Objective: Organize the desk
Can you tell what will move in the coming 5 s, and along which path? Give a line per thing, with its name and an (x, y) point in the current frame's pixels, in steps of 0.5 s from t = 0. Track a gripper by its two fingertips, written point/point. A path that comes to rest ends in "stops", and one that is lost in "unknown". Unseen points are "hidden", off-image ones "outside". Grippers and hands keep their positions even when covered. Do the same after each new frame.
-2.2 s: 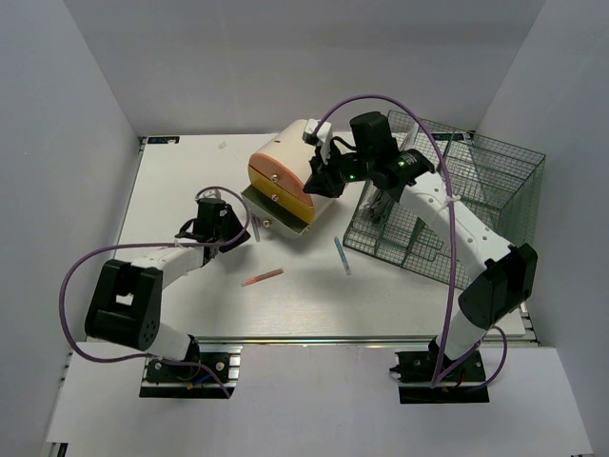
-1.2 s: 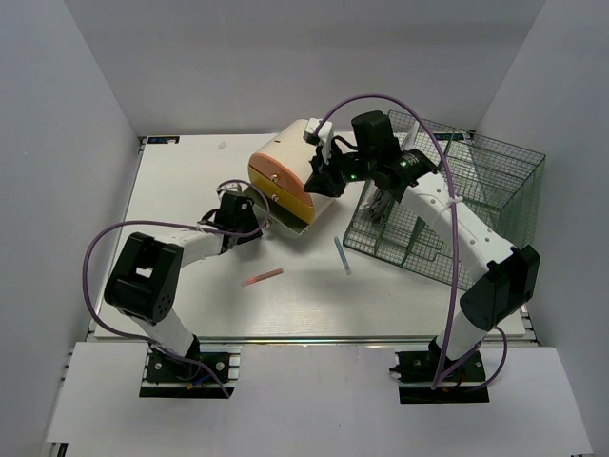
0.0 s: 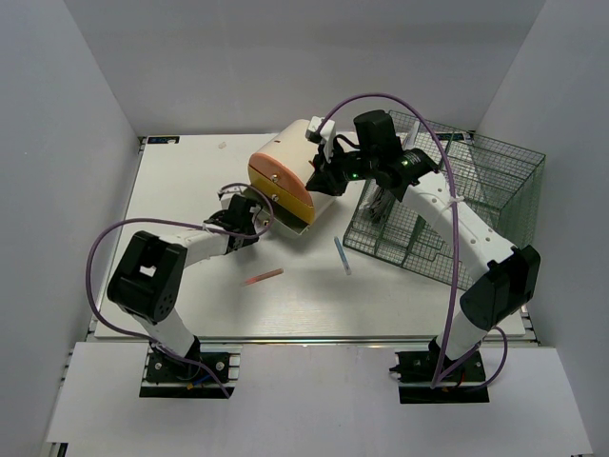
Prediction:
purple-grey pen: hidden hidden hidden hidden (259, 243) (265, 242) hidden hidden (235, 199) hidden hidden
robot's left gripper: (241, 239)/(249, 237) (240, 238)/(244, 236) (237, 247)/(238, 247) (250, 261)/(251, 261) (255, 263)/(257, 263) (266, 250)/(267, 250) (252, 246)/(253, 245) (242, 243)/(243, 243) (210, 207)/(211, 206) (174, 228)/(175, 227) (186, 235)/(187, 234)
robot's right gripper: (306, 187)/(307, 185) (306, 187)/(307, 185) (307, 186)/(308, 184) (309, 188)/(310, 186) (312, 187)/(313, 185) (313, 188)/(314, 186) (313, 187)/(314, 185) (313, 187)/(314, 185) (314, 189)/(315, 187) (323, 191)/(324, 189) (325, 188)/(326, 186)

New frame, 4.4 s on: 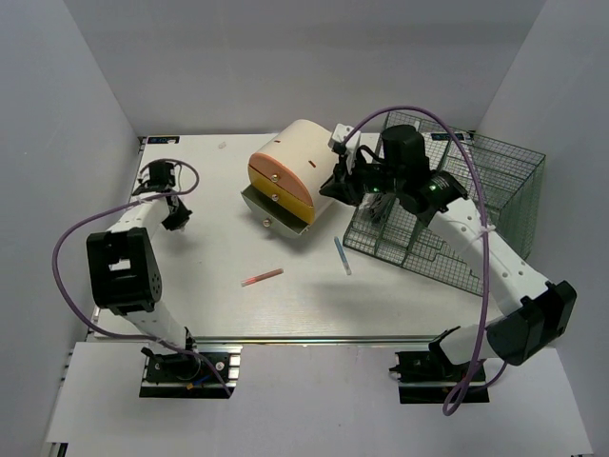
purple-grey pen: hidden hidden hidden hidden (223, 175) (246, 187) (257, 195) (261, 199) hidden hidden hidden
robot's left gripper: (179, 225)/(180, 225) (184, 235)/(185, 234) (180, 223)/(181, 222) (178, 219)/(179, 218) (225, 188)/(226, 187) (254, 195)/(255, 194) (265, 202)/(265, 200) (269, 207)/(270, 205) (269, 204)/(272, 197) (233, 193)/(244, 183) (193, 223)/(213, 206)
robot's right gripper: (320, 190)/(321, 188) (325, 187)/(326, 185) (326, 190)/(327, 188) (326, 190)/(327, 188) (325, 190)/(326, 188) (328, 187)/(329, 186) (331, 189)/(332, 187) (331, 188)/(333, 186) (327, 205)/(333, 191) (336, 247)/(338, 242) (342, 269)/(353, 261)

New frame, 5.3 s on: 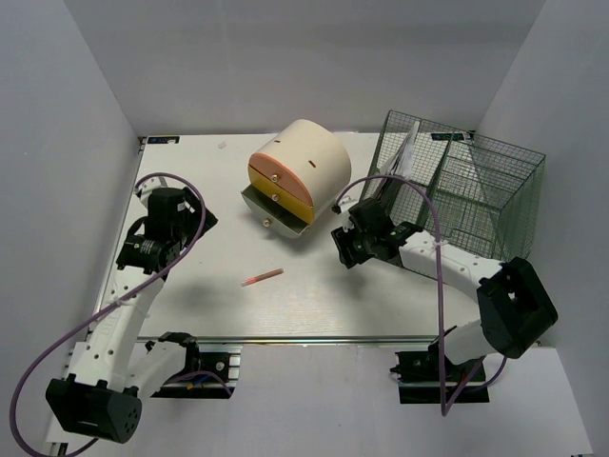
robot's left gripper: (189, 232)/(211, 215) (189, 239)/(210, 222) (189, 240)/(210, 223) (190, 244)/(211, 227) (192, 243)/(213, 226) (194, 249)/(215, 232) (202, 250)/(223, 235) (210, 247)/(231, 235) (225, 246)/(243, 239) (236, 262)/(246, 258) (178, 231)/(199, 220)
robot's right gripper: (341, 260)/(353, 253) (342, 259)/(354, 254) (340, 260)/(349, 256) (347, 262)/(349, 261) (328, 273)/(329, 271) (295, 212)/(296, 210) (287, 209)/(288, 207) (292, 217)/(293, 215) (290, 217)/(294, 211) (284, 240)/(284, 230) (295, 250)/(294, 239)

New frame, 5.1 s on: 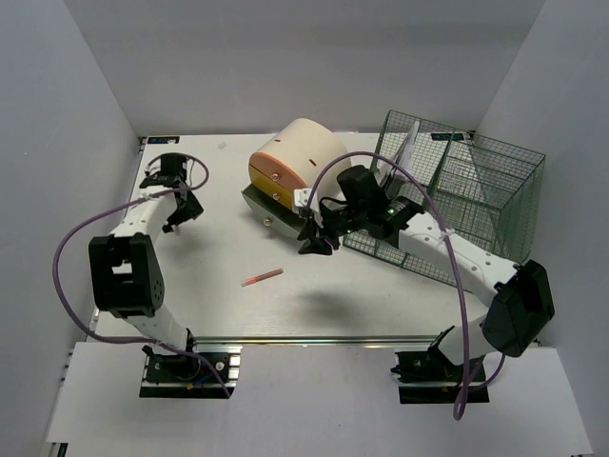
pink pen: (176, 218) (176, 218) (186, 210) (197, 203) (210, 196) (244, 190) (255, 197) (260, 199) hidden hidden hidden
robot's left gripper: (172, 229)/(191, 219) (160, 222)/(176, 214) (171, 223)/(182, 218) (179, 220)/(180, 219) (211, 200)/(212, 199) (249, 193)/(250, 192) (259, 199)/(259, 197) (263, 203)/(264, 200) (265, 199)/(267, 195) (234, 187)/(243, 178) (189, 224)/(204, 210)
robot's right gripper: (298, 251)/(297, 239) (305, 250)/(305, 238) (308, 247)/(308, 235) (310, 245)/(311, 233) (312, 232)/(312, 232) (311, 226)/(311, 226) (313, 223)/(313, 223) (313, 223)/(313, 223) (312, 228)/(313, 225) (305, 277)/(296, 260) (275, 283)/(271, 273)

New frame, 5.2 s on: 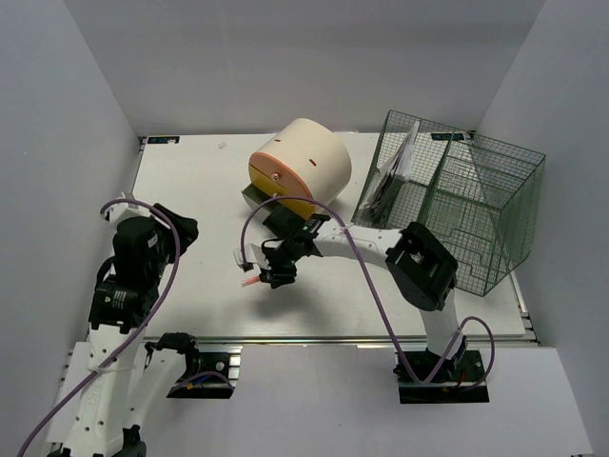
orange pen: (263, 277) (263, 277) (263, 276) (268, 265) hidden hidden hidden hidden hidden hidden hidden
robot's left gripper: (177, 235)/(194, 220) (169, 248)/(186, 231) (168, 250)/(184, 233) (169, 253)/(185, 235) (172, 251)/(188, 234) (175, 252)/(190, 235) (177, 251)/(192, 234) (178, 251)/(193, 234) (180, 248)/(195, 232) (184, 247)/(199, 231) (186, 246)/(201, 230)
robot's right gripper: (272, 287)/(269, 276) (270, 282)/(267, 269) (270, 277)/(269, 274) (278, 273)/(278, 271) (273, 224)/(273, 222) (287, 203)/(288, 202) (289, 214)/(290, 212) (290, 217)/(291, 215) (288, 220)/(290, 215) (285, 219)/(286, 219) (277, 228)/(277, 228)

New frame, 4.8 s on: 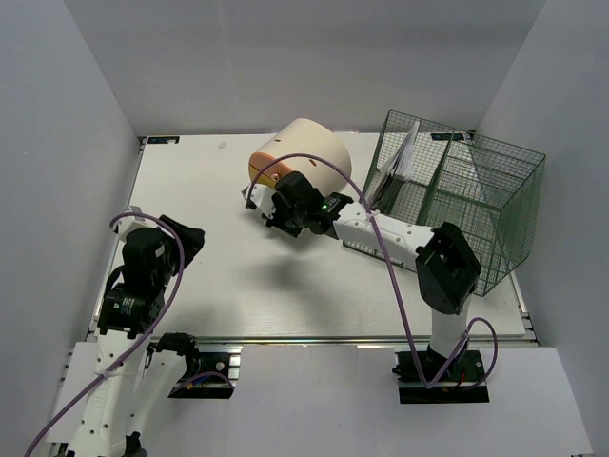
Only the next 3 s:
robot's right gripper: (279, 225)/(279, 225) (275, 229)/(275, 229) (281, 224)/(281, 224) (283, 220)/(283, 220) (288, 217)/(288, 217) (289, 217)/(289, 217) (269, 238)/(270, 234)

